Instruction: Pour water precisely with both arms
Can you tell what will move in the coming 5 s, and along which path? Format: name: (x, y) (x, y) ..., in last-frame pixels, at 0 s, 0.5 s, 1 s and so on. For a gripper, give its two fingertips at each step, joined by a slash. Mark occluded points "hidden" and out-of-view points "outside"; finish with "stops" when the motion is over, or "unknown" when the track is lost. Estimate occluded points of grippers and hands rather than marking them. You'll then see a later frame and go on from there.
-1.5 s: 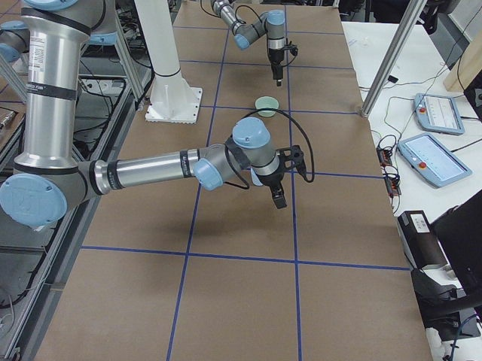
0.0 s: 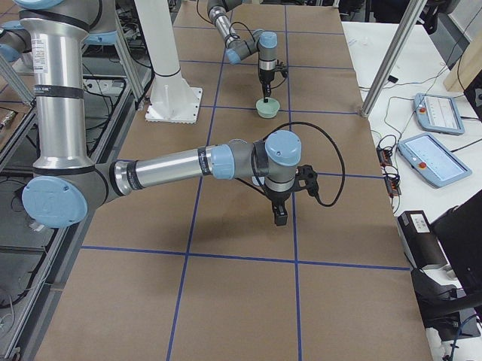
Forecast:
light green bowl: (267, 108) (270, 87) (272, 66) (272, 50) (266, 47) (260, 44) stops
robot's left gripper: (267, 102)/(267, 102) (274, 88)/(275, 88) (277, 60)/(277, 61) (269, 42)/(269, 42) (261, 39)/(261, 40) (258, 40)/(258, 40) (262, 36)/(262, 36) stops

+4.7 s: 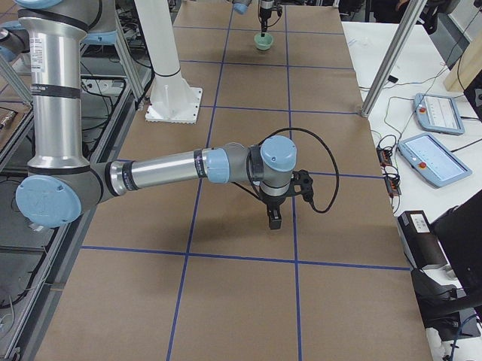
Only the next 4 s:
robot's left gripper: (263, 37)/(263, 37) (263, 35)/(263, 39) (266, 30)/(267, 37) (275, 9)/(274, 16) outside outside outside stops
robot's right gripper: (268, 200)/(272, 225) (268, 200)/(272, 225) (266, 202)/(271, 227) (262, 209)/(266, 234) (262, 211)/(266, 237) (264, 216)/(266, 243) (258, 222)/(257, 249) (255, 224)/(254, 251) (254, 225)/(252, 253)

